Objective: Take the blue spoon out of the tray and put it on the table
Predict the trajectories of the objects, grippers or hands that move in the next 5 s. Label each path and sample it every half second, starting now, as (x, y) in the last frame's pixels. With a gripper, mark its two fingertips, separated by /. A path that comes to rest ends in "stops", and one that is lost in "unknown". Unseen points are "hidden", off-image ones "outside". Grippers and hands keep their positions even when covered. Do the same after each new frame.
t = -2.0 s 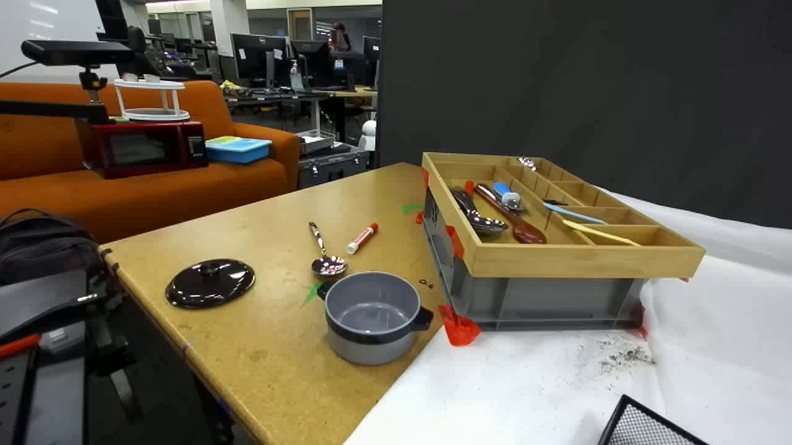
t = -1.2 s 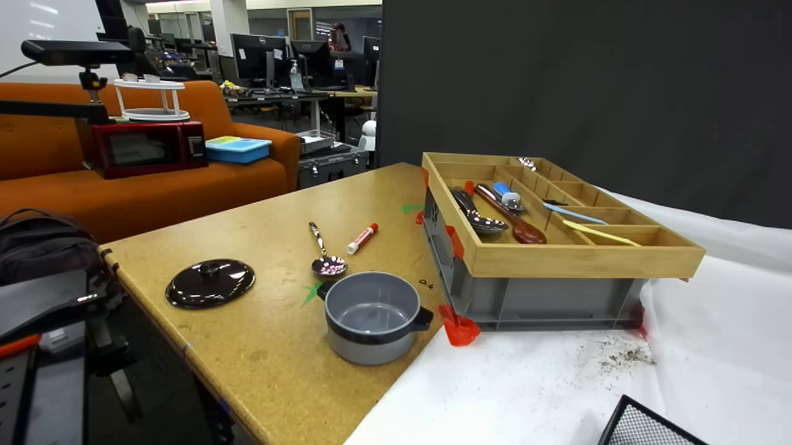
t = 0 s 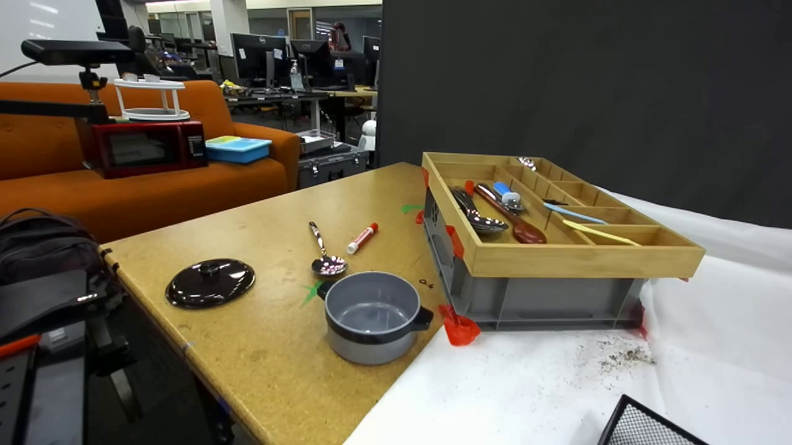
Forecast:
black robot gripper: outside outside outside outside (467, 67)/(471, 73) (506, 87)/(516, 97) (540, 104)/(554, 118) (542, 107)/(557, 119) (550, 118)/(571, 131) (558, 142)/(581, 158) (566, 172)/(579, 183)

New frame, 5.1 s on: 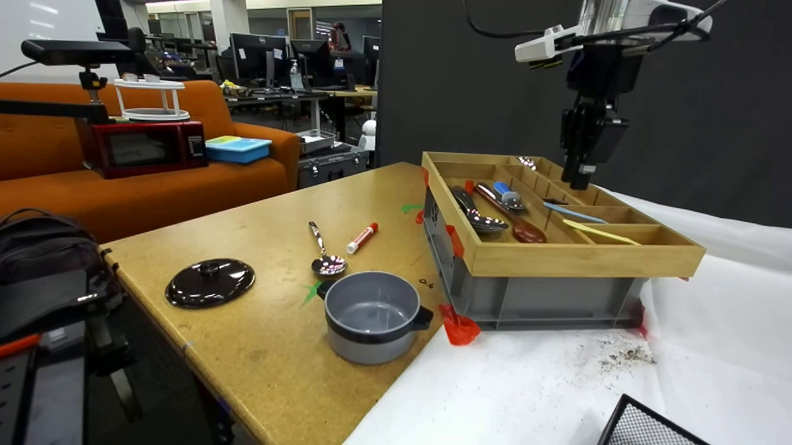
light blue plastic spoon: (575, 214) (575, 214) (575, 214) (575, 214) (576, 214) (577, 214) (578, 215) (579, 215) (577, 208) (571, 180) (565, 152)
black robot gripper: (568, 180)/(578, 189) (565, 198)/(573, 205) (568, 201)/(576, 208) (570, 204)/(577, 212) (568, 210)/(575, 218) (572, 211)/(578, 219) (572, 212)/(579, 221) (571, 214)/(577, 223) (567, 209)/(570, 215) (553, 179)/(557, 184) (540, 148)/(544, 153)

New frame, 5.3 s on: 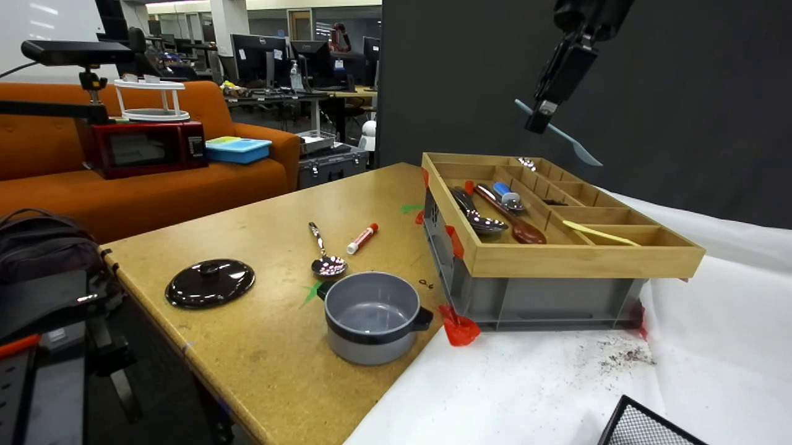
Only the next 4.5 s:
light blue plastic spoon: (561, 133) (565, 89) (564, 84) (558, 74) (546, 65) (490, 60) (479, 135) (497, 242) (483, 326) (423, 397)
black robot gripper: (531, 127)/(536, 132) (531, 79)/(537, 85) (528, 72)/(535, 79) (520, 59)/(527, 67) (506, 45)/(512, 52) (452, 18)/(458, 27) (447, 103)/(455, 114) (467, 212)/(477, 225) (476, 270)/(492, 291) (489, 256)/(519, 292)

